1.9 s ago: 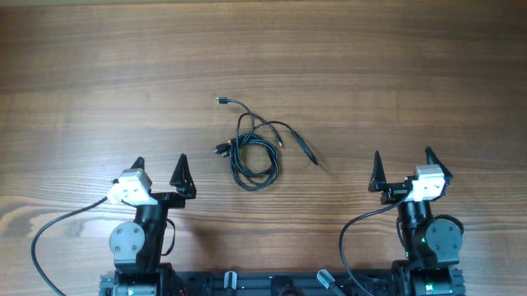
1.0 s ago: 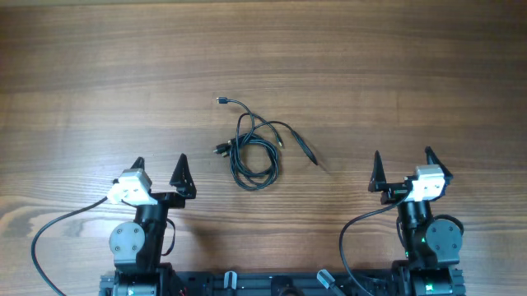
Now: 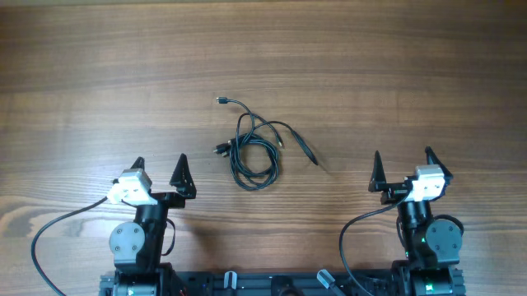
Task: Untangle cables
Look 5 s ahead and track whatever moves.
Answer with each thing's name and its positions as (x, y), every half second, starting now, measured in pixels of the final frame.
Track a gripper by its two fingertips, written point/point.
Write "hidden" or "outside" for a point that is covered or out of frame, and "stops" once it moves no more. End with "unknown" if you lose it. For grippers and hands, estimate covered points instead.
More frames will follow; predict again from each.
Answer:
robot's left gripper: (143, 158)/(182, 155) (143, 158)/(182, 155) (143, 158)/(182, 155) (145, 159)/(184, 156) (142, 150)/(182, 145) (156, 130)/(198, 125) (202, 142)/(242, 143) (211, 145)/(250, 146) (211, 154)/(249, 147) (219, 161)/(255, 155) (231, 157)/(243, 155)

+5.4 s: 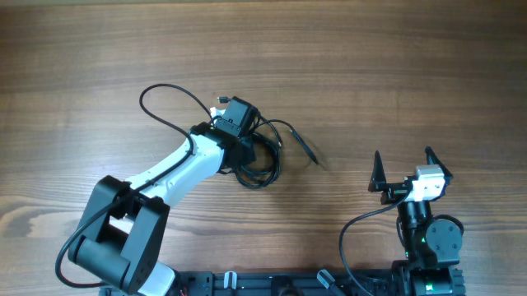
tangled black cables: (257, 149) (258, 146) (260, 136) (264, 125) (265, 122) (264, 118) (265, 116) (266, 113) (278, 120) (284, 124) (284, 126)
robot's left gripper: (234, 155)/(242, 154) (239, 153)/(240, 153) (242, 142)/(242, 142) (242, 123)/(243, 123) (241, 118)/(241, 118) (239, 113)/(239, 113) (239, 112)/(239, 112) (239, 111)/(239, 111) (255, 116)/(255, 116) (260, 117)/(260, 117) (264, 120)/(265, 120)
robot's right gripper: (378, 152)/(425, 148) (378, 152)/(425, 148) (378, 152)/(425, 148) (378, 152)/(425, 148) (378, 152)/(425, 148) (377, 151)/(424, 146) (361, 155)/(396, 144) (316, 149)/(334, 137) (292, 151)/(309, 132) (293, 132)/(309, 120) (301, 124)/(306, 120)

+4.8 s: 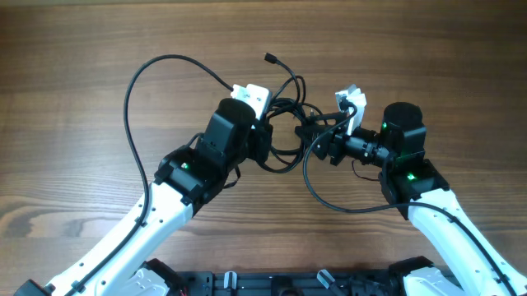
tangled black cables: (285, 126) (282, 126) (275, 120) (265, 112) (260, 109) (259, 107) (257, 106) (257, 105) (268, 106) (283, 111) (288, 114)
robot's left gripper: (264, 120)/(265, 120) (264, 120)/(264, 120) (254, 114)/(254, 114) (240, 108)/(241, 108) (229, 109)/(229, 109) (228, 109)/(228, 109) (232, 111)/(233, 111) (223, 107)/(224, 107) (249, 103)/(249, 103) (260, 106)/(261, 106) (270, 110)/(270, 110)
robot's right gripper: (297, 128)/(307, 120) (303, 122)/(304, 122) (302, 124)/(302, 124) (301, 127)/(301, 127) (301, 127)/(301, 127) (306, 121)/(306, 121) (315, 127)/(315, 127) (318, 111)/(330, 117) (301, 114)/(314, 111) stops

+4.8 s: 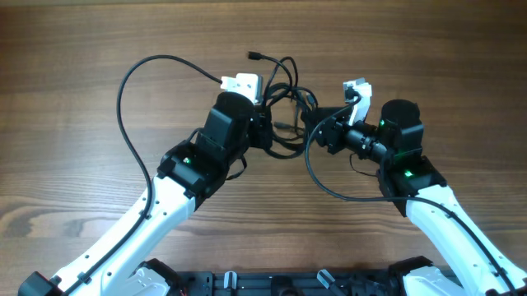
tangled black cables: (287, 113) (290, 115) (289, 116) (282, 116) (272, 112) (263, 108) (264, 103) (268, 96) (274, 100) (285, 120) (290, 129)
robot's left gripper: (266, 109)/(266, 109) (270, 110)/(270, 110) (269, 111)/(269, 111) (260, 108)/(261, 108) (247, 108)/(247, 108) (240, 106)/(240, 106) (242, 101)/(242, 101) (250, 91)/(250, 91) (256, 92)/(257, 92) (280, 110)/(280, 110) (279, 110)/(280, 110)
robot's right gripper: (303, 114)/(313, 110) (306, 113)/(311, 111) (307, 110)/(309, 109) (307, 110)/(307, 109) (304, 111)/(305, 111) (307, 115)/(308, 115) (313, 127)/(313, 127) (310, 125)/(320, 140) (307, 121)/(321, 134) (296, 120)/(313, 119) (293, 125)/(314, 120)

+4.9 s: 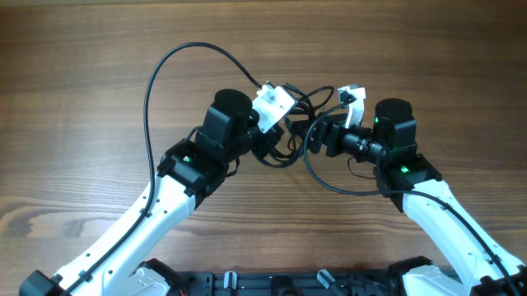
tangled black cables: (290, 128) (293, 131) (295, 131) (297, 126) (295, 118) (291, 111) (264, 93) (237, 75) (210, 58) (232, 67) (255, 77)
robot's left gripper: (280, 110)/(280, 110) (278, 112)/(278, 112) (288, 117)/(289, 117) (292, 107)/(292, 107) (292, 87)/(292, 88) (280, 77)/(281, 77) (256, 66)/(256, 66) (229, 49)/(229, 49) (170, 22)/(170, 22) (181, 39)/(181, 39) (225, 53)/(225, 53)
robot's right gripper: (294, 124)/(314, 120) (288, 126)/(307, 113) (295, 122)/(303, 115) (298, 114)/(299, 113) (297, 105)/(298, 105) (294, 104)/(295, 103) (292, 109)/(293, 108) (294, 115)/(295, 114) (294, 127)/(311, 121) (288, 114)/(303, 105) (289, 108)/(301, 101)

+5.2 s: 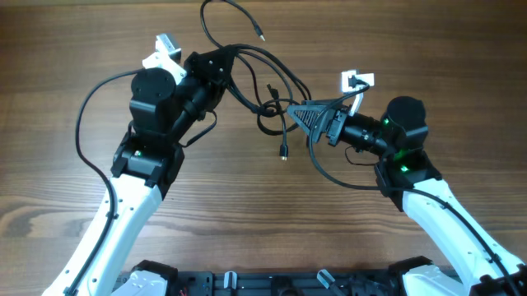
tangled black cables: (263, 81) (271, 80) (276, 79) (270, 78) (262, 75) (272, 74) (289, 82) (293, 84) (297, 73) (278, 80) (246, 79)
robot's left gripper: (232, 50)/(232, 50) (237, 52)/(237, 52) (237, 51)/(237, 51) (231, 48)/(231, 47) (211, 52)/(211, 52) (233, 55)/(233, 55) (249, 57)/(249, 57) (259, 55)/(259, 55) (261, 38)/(261, 38) (243, 48)/(243, 47) (207, 49)/(207, 49)
robot's right gripper: (289, 109)/(302, 104) (286, 112)/(300, 111) (287, 113)/(303, 114) (290, 106)/(306, 108) (289, 93)/(299, 90) (300, 87)/(309, 84) (303, 93)/(317, 101) (305, 95)/(323, 104) (311, 97)/(330, 108) (298, 94)/(313, 95) (294, 100)/(313, 82)

